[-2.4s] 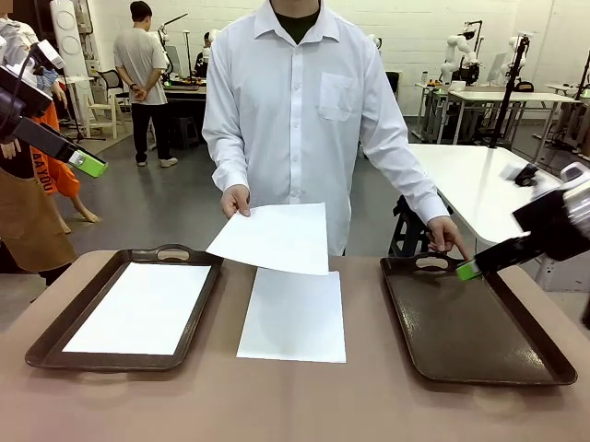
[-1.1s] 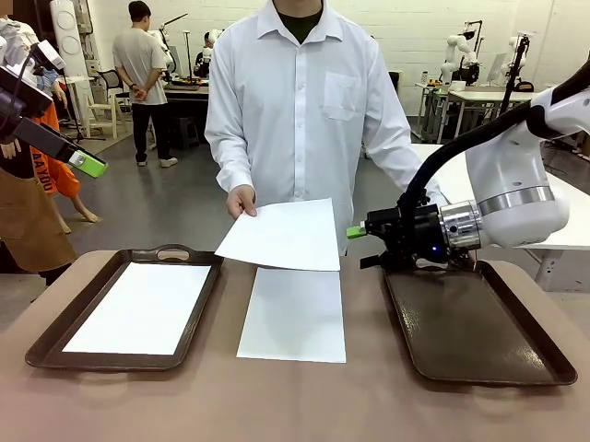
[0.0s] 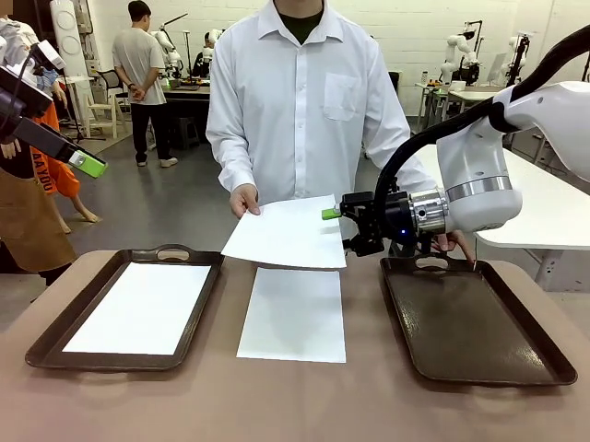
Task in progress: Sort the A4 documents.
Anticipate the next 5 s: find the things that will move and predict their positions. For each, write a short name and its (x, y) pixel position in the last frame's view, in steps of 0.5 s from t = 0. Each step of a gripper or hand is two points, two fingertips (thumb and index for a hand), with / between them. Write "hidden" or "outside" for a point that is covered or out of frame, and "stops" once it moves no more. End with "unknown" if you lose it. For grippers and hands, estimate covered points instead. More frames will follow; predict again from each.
white A4 sheet: (289, 233) (288, 233) (288, 233) (288, 234) (289, 236) (294, 245) (306, 253) (308, 253) (306, 253) (339, 261) (395, 275)
hand on the left: (258, 214)/(247, 218) (257, 214)/(246, 218) (256, 214)/(245, 219) (256, 216)/(245, 220) (256, 216)/(245, 220) (255, 220)/(247, 225) (244, 242)/(239, 249) outside outside outside outside
robot's right gripper: (332, 247)/(323, 217) (328, 252)/(319, 221) (317, 236)/(314, 215) (309, 233)/(308, 229) (310, 232)/(310, 231) (309, 236)/(309, 235) (312, 233)/(312, 232) (312, 233)/(312, 232) (312, 233)/(312, 232) (320, 229)/(320, 229) (385, 240)/(385, 240)

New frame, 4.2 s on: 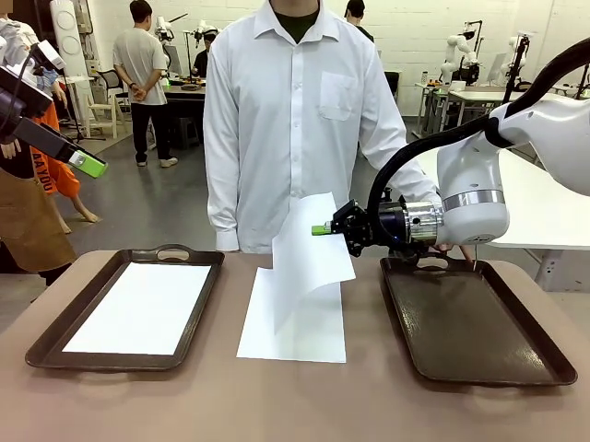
white A4 sheet: (306, 253) (361, 267) (417, 280) (436, 290) (447, 299) (457, 308) (461, 312) (464, 313) (465, 317) stops
hand on the right: (442, 250)/(471, 262) (443, 248)/(471, 260) (444, 247)/(472, 258) (445, 247)/(472, 257) (445, 246)/(471, 256) (446, 246)/(471, 255) (446, 245)/(473, 254) (445, 246)/(473, 254) (445, 246)/(474, 257) (438, 248)/(464, 258) (395, 252)/(412, 260)
robot's right gripper: (312, 233)/(312, 232) (341, 224)/(341, 223) (414, 253)/(414, 253) (452, 259)/(452, 259) (457, 272)/(457, 271) (468, 286)/(468, 286) (471, 299)/(470, 299) (478, 306)/(472, 300) (489, 307)/(471, 290) (515, 304)/(485, 288) (516, 303)/(485, 287)

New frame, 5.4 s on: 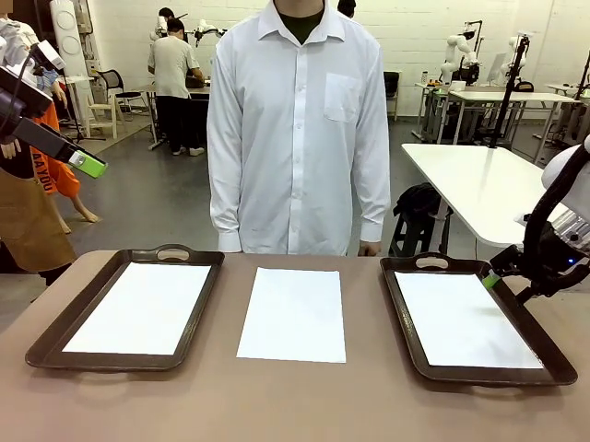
white A4 sheet: (294, 315) (294, 315) (294, 315) (294, 315) (294, 315) (294, 315) (294, 315) (294, 315) (294, 315) (286, 303) (296, 257)
hand on the left: outside outside outside outside outside outside (244, 255)/(237, 262) (254, 230)/(253, 243) (271, 277)/(251, 283) (257, 264)/(247, 269) (266, 233)/(255, 237)
hand on the right: (361, 255)/(370, 262) (354, 256)/(362, 263) (348, 256)/(356, 263) (348, 256)/(356, 263) (348, 256)/(355, 264) (348, 257)/(356, 264) (348, 256)/(355, 264) (341, 244)/(349, 248) (336, 243)/(343, 248) (340, 244)/(344, 251) (337, 228)/(345, 234)
robot's right gripper: (516, 303)/(485, 287) (516, 303)/(485, 287) (537, 258)/(506, 254) (502, 180)/(485, 182) (496, 174)/(496, 182) (500, 182)/(501, 193) (503, 192)/(502, 203) stops

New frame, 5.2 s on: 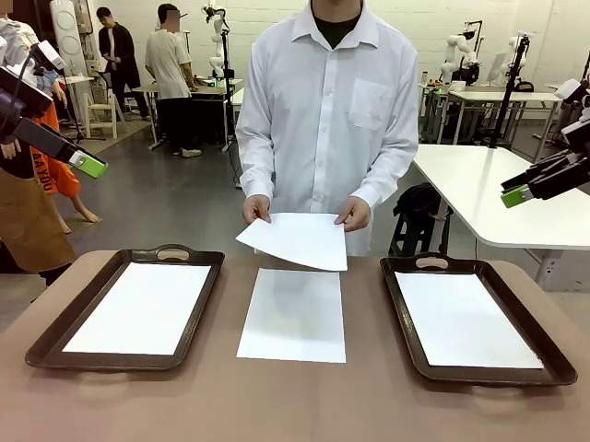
white A4 sheet: (300, 239) (301, 233) (302, 229) (298, 230) (286, 231) (280, 228) (282, 221) (281, 218) (279, 218) (282, 216) (285, 214)
hand on the left: (269, 221)/(258, 224) (269, 216)/(258, 220) (269, 213)/(258, 216) (266, 213)/(255, 216) (258, 213)/(247, 215) (252, 211)/(241, 214) (251, 208)/(240, 212) (250, 207)/(239, 211) stops
hand on the right: (336, 222)/(346, 227) (337, 218)/(347, 223) (350, 221)/(363, 227) (408, 246)/(434, 260) (447, 252)/(475, 269) (440, 249)/(466, 264) (436, 249)/(462, 260) (435, 248)/(461, 258) stops
robot's right gripper: (505, 191)/(503, 202) (505, 191)/(503, 202) (505, 191)/(503, 202) (505, 191)/(503, 202) (505, 191)/(503, 202) (505, 191)/(503, 202) (501, 193)/(499, 203) (461, 205)/(456, 201) (420, 230)/(414, 210) (380, 239)/(375, 208) (350, 234)/(347, 198)

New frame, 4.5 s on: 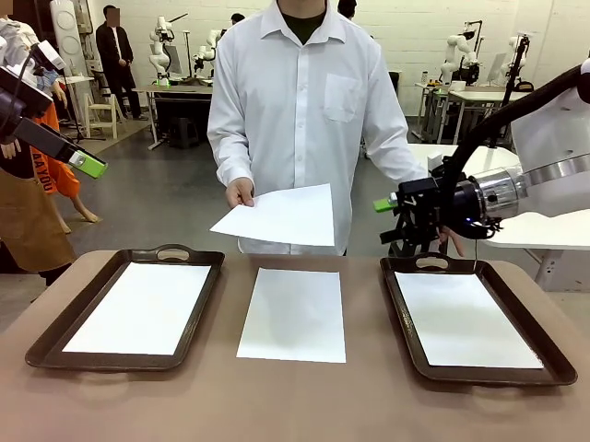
white A4 sheet: (282, 216) (285, 214) (287, 214) (287, 217) (284, 219) (282, 218) (282, 218) (288, 236) (293, 238) (299, 241) (313, 238)
hand on the left: (252, 205)/(241, 210) (253, 203)/(242, 208) (254, 204)/(242, 209) (253, 206)/(242, 211) (250, 208)/(239, 212) (250, 208)/(239, 213) (250, 205)/(239, 211) (242, 223)/(239, 227) (241, 240)/(236, 246) (240, 257)/(232, 264) (235, 255)/(229, 263)
robot's right gripper: (380, 239)/(375, 208) (350, 234)/(347, 198) (331, 241)/(326, 205) (323, 238)/(319, 204) (313, 229)/(311, 209) (310, 224)/(309, 215) (309, 220)/(309, 220) (309, 219)/(309, 218) (309, 218)/(309, 218) (309, 218)/(309, 218) (321, 216)/(321, 216)

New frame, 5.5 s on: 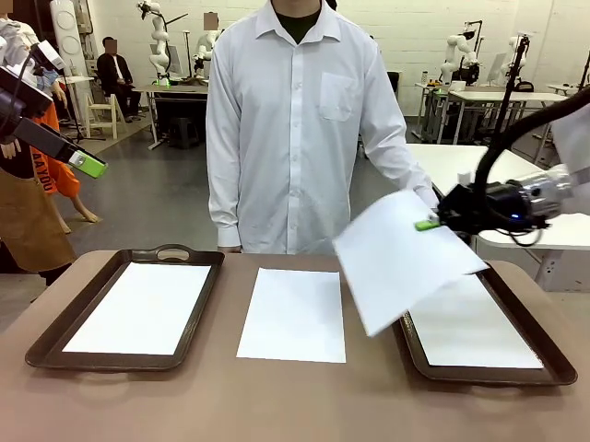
white A4 sheet: (406, 258) (435, 266) (449, 282) (455, 304) (457, 313) (462, 314) (463, 314) (459, 311) (461, 316) stops
robot's right gripper: (414, 229)/(414, 228) (456, 235)/(456, 234) (450, 250)/(450, 250) (463, 282)/(463, 282) (471, 299)/(471, 298) (476, 304)/(476, 304) (480, 304)/(479, 303) (478, 303)/(469, 296) (494, 305)/(474, 291) (512, 308)/(482, 291) (511, 309)/(482, 292)

